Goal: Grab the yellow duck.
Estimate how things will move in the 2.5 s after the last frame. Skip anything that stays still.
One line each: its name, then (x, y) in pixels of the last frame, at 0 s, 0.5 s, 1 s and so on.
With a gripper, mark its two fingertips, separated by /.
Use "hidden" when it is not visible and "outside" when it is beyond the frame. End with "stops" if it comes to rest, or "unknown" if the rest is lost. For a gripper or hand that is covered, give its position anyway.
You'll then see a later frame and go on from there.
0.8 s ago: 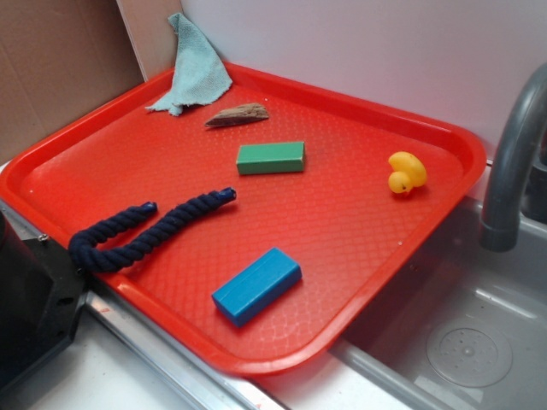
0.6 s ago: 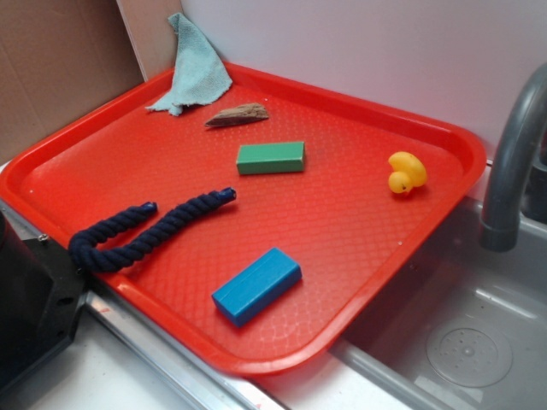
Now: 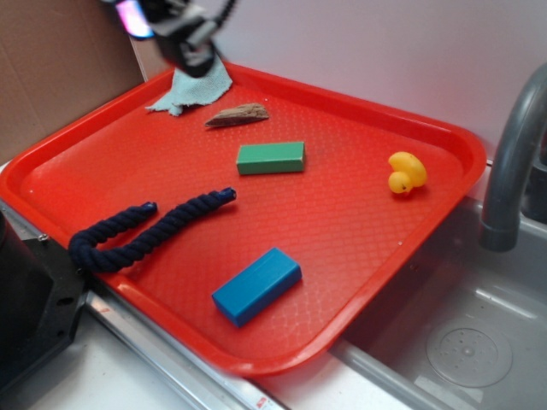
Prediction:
yellow rubber duck: (408, 173) (408, 173) (409, 174) (370, 151) (301, 112) (245, 80)
robot's right gripper: (158, 34)/(200, 59) (324, 101)/(353, 138) (389, 156)/(407, 197) (420, 164)/(424, 212) (386, 154)/(396, 183) (224, 64)/(245, 84)

